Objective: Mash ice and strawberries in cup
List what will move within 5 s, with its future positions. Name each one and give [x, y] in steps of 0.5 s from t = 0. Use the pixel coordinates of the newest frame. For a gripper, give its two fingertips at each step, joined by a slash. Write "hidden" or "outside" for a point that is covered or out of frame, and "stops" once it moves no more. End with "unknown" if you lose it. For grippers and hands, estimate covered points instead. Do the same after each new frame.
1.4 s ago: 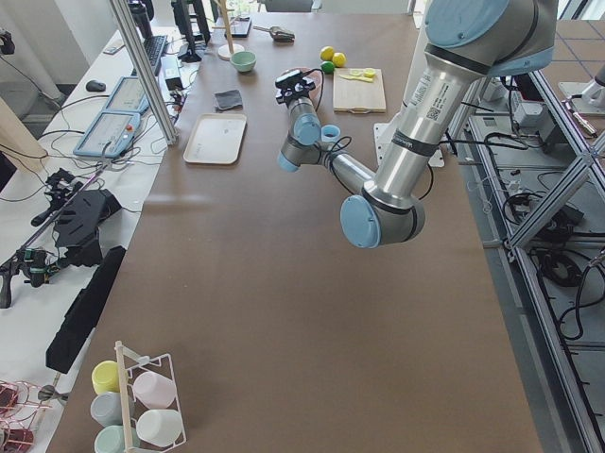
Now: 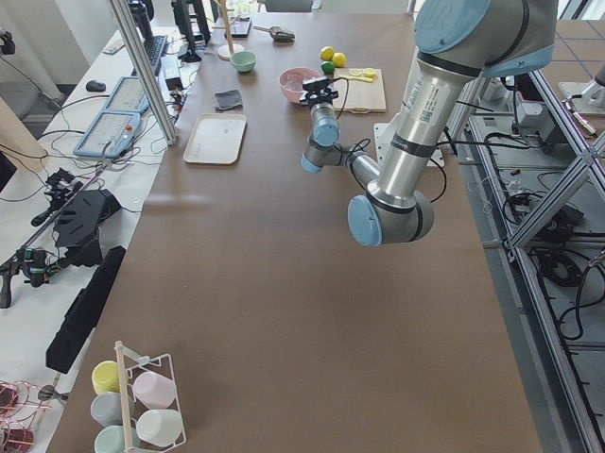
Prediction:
robot's left gripper: [313, 87]/[320, 86] [316, 91]/[323, 89] [316, 92]/[323, 91] [315, 97]/[322, 96] [319, 100]/[326, 98] [319, 89]/[326, 87] [313, 83]/[320, 81] [313, 93]/[320, 91] [315, 93]/[322, 91] stops

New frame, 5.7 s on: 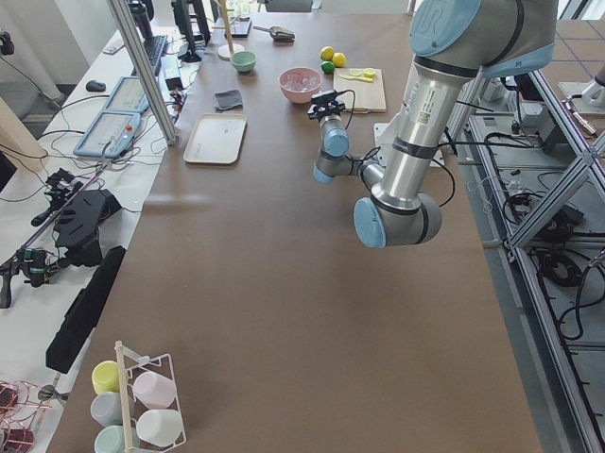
robot's left gripper: [319, 101]/[326, 99] [320, 102]/[327, 100] [317, 88]/[324, 86] [285, 86]/[291, 82] [243, 117]/[249, 111] [204, 185]/[209, 177] [210, 255]/[212, 245] [208, 300]/[211, 290] [221, 321]/[224, 312] [235, 329]/[239, 321] [248, 342]/[252, 333]
robot's right gripper: [265, 2]/outside [265, 2]/outside [267, 3]/outside [268, 4]/outside [266, 4]/outside [267, 5]/outside [266, 12]/outside [263, 16]/[262, 1] [263, 18]/[261, 3] [261, 21]/[258, 5] [261, 23]/[258, 7]

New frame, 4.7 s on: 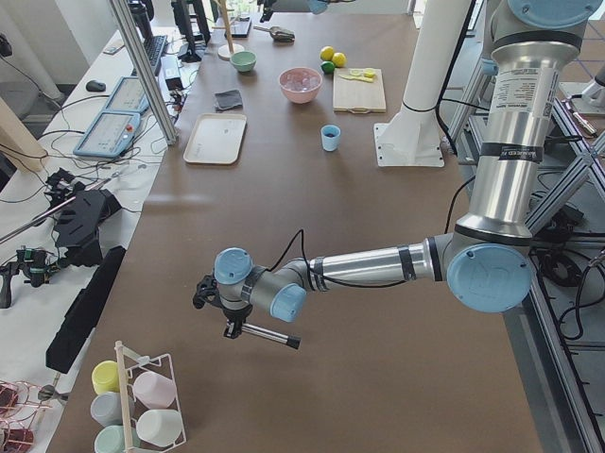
steel muddler with black tip: [265, 333] [275, 345] [285, 356] stops
robot's left gripper: [239, 333]/[243, 324] [252, 346]/[255, 337] [260, 358]/[262, 349] [261, 359]/[264, 349] [242, 349]/[251, 320] [203, 307]/[212, 276] [171, 267]/[183, 238] [153, 226]/[164, 198] [161, 253]/[169, 225] stops
robot's right gripper: [261, 22]/[258, 6] [261, 23]/[258, 7] [261, 23]/[259, 7] [261, 23]/[258, 7] [261, 23]/[259, 7] [265, 14]/[263, 1] [270, 4]/outside stops

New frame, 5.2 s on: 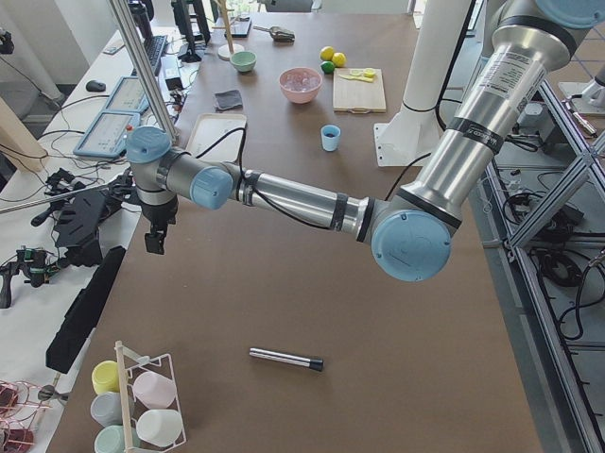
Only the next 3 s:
robot's left gripper: [161, 253]/[172, 225] [161, 255]/[173, 228] [161, 257]/[173, 229] [165, 264]/[175, 236] [170, 267]/[178, 239] [173, 273]/[181, 245] [174, 277]/[181, 248]

